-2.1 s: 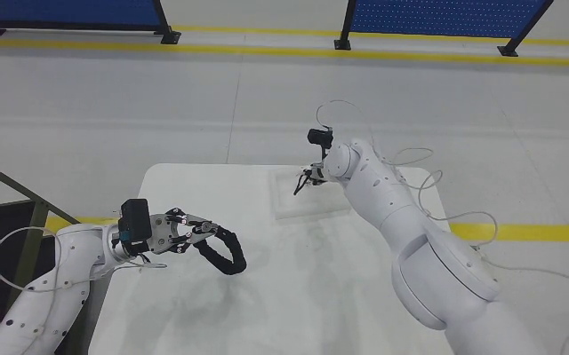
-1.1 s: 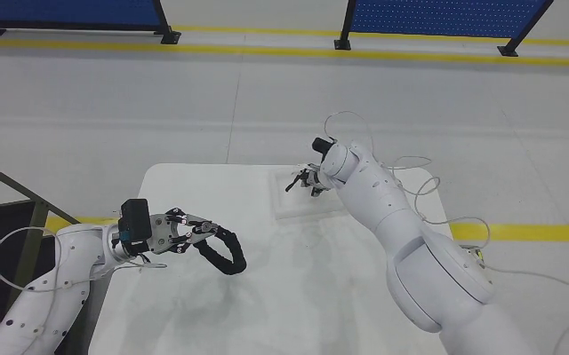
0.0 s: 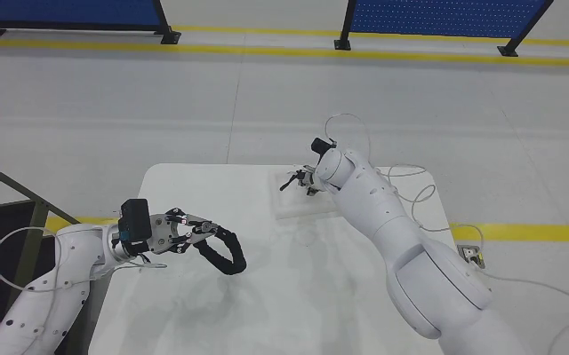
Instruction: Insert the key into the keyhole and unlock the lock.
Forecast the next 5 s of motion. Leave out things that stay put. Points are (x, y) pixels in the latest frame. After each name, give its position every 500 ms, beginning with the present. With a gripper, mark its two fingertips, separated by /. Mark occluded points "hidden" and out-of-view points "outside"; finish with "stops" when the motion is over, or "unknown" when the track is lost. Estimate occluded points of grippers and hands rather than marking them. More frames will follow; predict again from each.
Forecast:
black chain lock: (219, 248) (219, 248) (219, 248) (219, 248) (219, 248) (219, 248) (219, 248) (219, 248) (246, 247) (273, 246) (288, 243)
silver key with ring: (296, 175) (295, 175) (296, 173) (298, 178) (299, 185) (301, 192) (300, 216) (300, 219) stops
robot's left gripper: (213, 219)/(213, 220) (213, 219)/(213, 220) (213, 219)/(213, 220) (213, 219)/(213, 220) (213, 219)/(213, 220) (213, 219)/(213, 220) (213, 219)/(213, 220) (213, 219)/(213, 220) (226, 214)/(226, 215) (273, 212)/(273, 213) (292, 224)/(292, 225)
robot's right gripper: (296, 181)/(308, 187) (299, 185)/(308, 190) (306, 186)/(307, 187) (309, 178)/(310, 179) (300, 176)/(301, 177) (299, 196)/(300, 196) (301, 221)/(302, 220) (303, 224)/(304, 224) (299, 233)/(301, 233) (306, 233)/(307, 232) (301, 229)/(303, 228)

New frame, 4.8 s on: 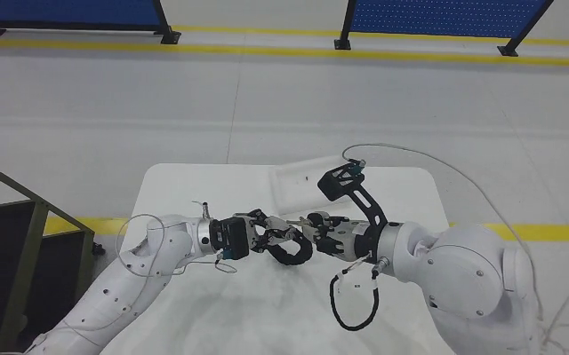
robot's left gripper: (292, 224)/(292, 225) (292, 224)/(292, 225) (287, 210)/(287, 210) (289, 208)/(290, 208) (289, 208)/(290, 209) (291, 209)/(291, 210) (293, 212)/(293, 213) (295, 212)/(295, 213) (295, 214)/(296, 215) stops

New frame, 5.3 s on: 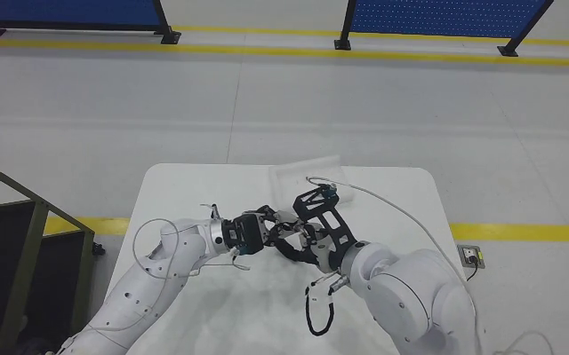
black chain lock: (294, 242) (297, 248) (297, 251) (297, 255) (297, 258) (296, 261) stops
silver key with ring: (301, 229) (301, 235) (304, 237) (306, 238) (309, 240) (310, 245) (312, 250) (312, 251) (313, 250) (312, 247) (310, 242)
robot's left gripper: (299, 216)/(300, 217) (300, 222)/(300, 223) (304, 237)/(304, 238) (307, 238)/(307, 239) (307, 234)/(307, 235) (307, 241)/(307, 241) (306, 243)/(306, 244) (310, 247)/(310, 248) (311, 247)/(311, 248) (311, 244)/(311, 245) (310, 238)/(310, 239)
robot's right gripper: (299, 237)/(301, 236) (278, 245)/(330, 214) (307, 282)/(338, 224) (311, 291)/(334, 224) (312, 278)/(335, 211) (315, 275)/(318, 204) (325, 256)/(322, 226) (322, 257)/(318, 234) (313, 249)/(313, 248) (312, 242)/(312, 241) (306, 243)/(310, 236)

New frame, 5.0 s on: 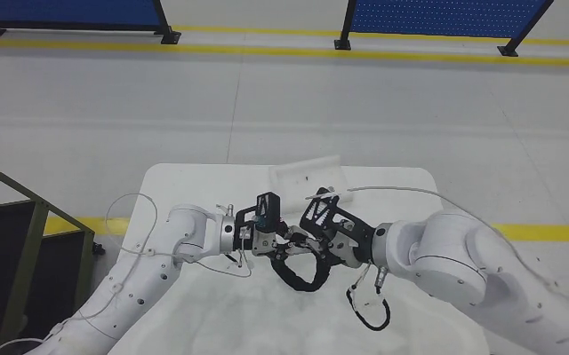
black chain lock: (300, 264) (298, 258) (297, 252) (297, 253) (298, 258) (299, 263) (299, 269) stops
silver key with ring: (310, 242) (310, 235) (309, 227) (306, 231) (301, 243) (296, 254) (301, 282) (311, 308) (310, 312) stops
robot's left gripper: (310, 238)/(310, 239) (303, 224)/(303, 225) (302, 220)/(302, 221) (303, 220)/(303, 221) (285, 210)/(285, 211) (277, 240)/(277, 241) (286, 247)/(287, 272) (266, 170)/(269, 226) (246, 112)/(250, 176) (241, 103)/(247, 166) (241, 103)/(247, 166)
robot's right gripper: (306, 243)/(310, 236) (305, 258)/(337, 206) (309, 272)/(329, 216) (308, 241)/(311, 234) (327, 240)/(328, 238) (326, 267)/(339, 235) (311, 261)/(333, 208) (304, 222)/(327, 165) (299, 183)/(324, 125) stops

